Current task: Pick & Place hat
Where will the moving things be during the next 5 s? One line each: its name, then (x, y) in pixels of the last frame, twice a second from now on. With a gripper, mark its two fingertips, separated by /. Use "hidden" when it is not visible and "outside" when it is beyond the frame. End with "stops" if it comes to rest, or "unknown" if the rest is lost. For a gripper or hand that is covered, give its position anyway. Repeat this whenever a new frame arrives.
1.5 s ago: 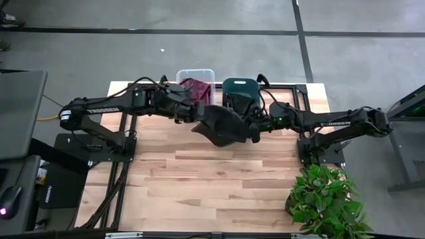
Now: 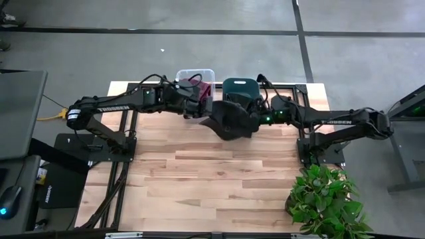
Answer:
black baseball cap: (230, 119) (235, 113) (235, 113) (236, 112) (238, 110) (239, 106) (243, 100) (241, 95) (235, 93) (234, 95) (233, 97)
robot's left gripper: (217, 113)/(217, 113) (220, 110)/(220, 110) (221, 113)/(221, 113) (218, 115)/(220, 115) (214, 112)/(220, 114) (198, 93)/(206, 96) (190, 83)/(197, 85) (187, 77)/(194, 79) (183, 72)/(188, 75) stops
robot's right gripper: (232, 120)/(234, 118) (233, 112)/(233, 110) (233, 110)/(234, 110) (234, 110)/(234, 110) (235, 108)/(235, 108) (237, 103)/(237, 103) (249, 92)/(249, 92) (249, 90)/(249, 90) (241, 87)/(241, 87) (241, 92)/(241, 92) (240, 92)/(240, 92)

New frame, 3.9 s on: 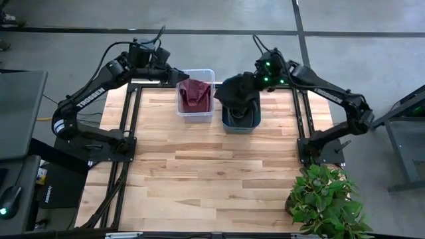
black baseball cap: (236, 93) (234, 95) (233, 96) (233, 98) (237, 102) (241, 105) stops
robot's left gripper: (184, 73)/(189, 76) (181, 70)/(186, 74) (182, 73)/(186, 76) (182, 73)/(186, 77) (182, 74)/(186, 78) (181, 75)/(186, 79) (181, 76)/(185, 80) (180, 77)/(184, 81) (180, 78)/(184, 81) (178, 81)/(183, 84) (175, 90)/(178, 89)
robot's right gripper: (242, 87)/(242, 87) (242, 92)/(242, 92) (240, 92)/(240, 92) (236, 91)/(236, 91) (238, 99)/(238, 99) (246, 95)/(246, 95) (241, 95)/(247, 95) (241, 84)/(247, 83) (237, 86)/(239, 85) (248, 89)/(248, 89) (269, 103)/(269, 103)

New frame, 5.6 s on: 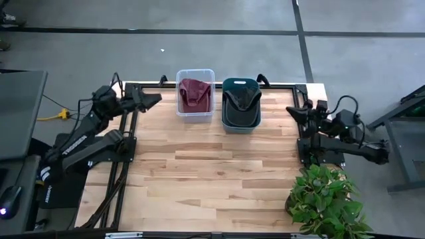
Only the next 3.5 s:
robot's left gripper: (162, 97)/(161, 94) (161, 106)/(160, 103) (166, 116)/(166, 112) (169, 119)/(168, 116) (169, 124)/(170, 121) (168, 122)/(171, 124) stops
robot's right gripper: (286, 108)/(286, 108) (280, 112)/(280, 112) (278, 113)/(278, 113) (277, 116)/(277, 116) (271, 122)/(271, 122) (268, 126)/(268, 126) stops

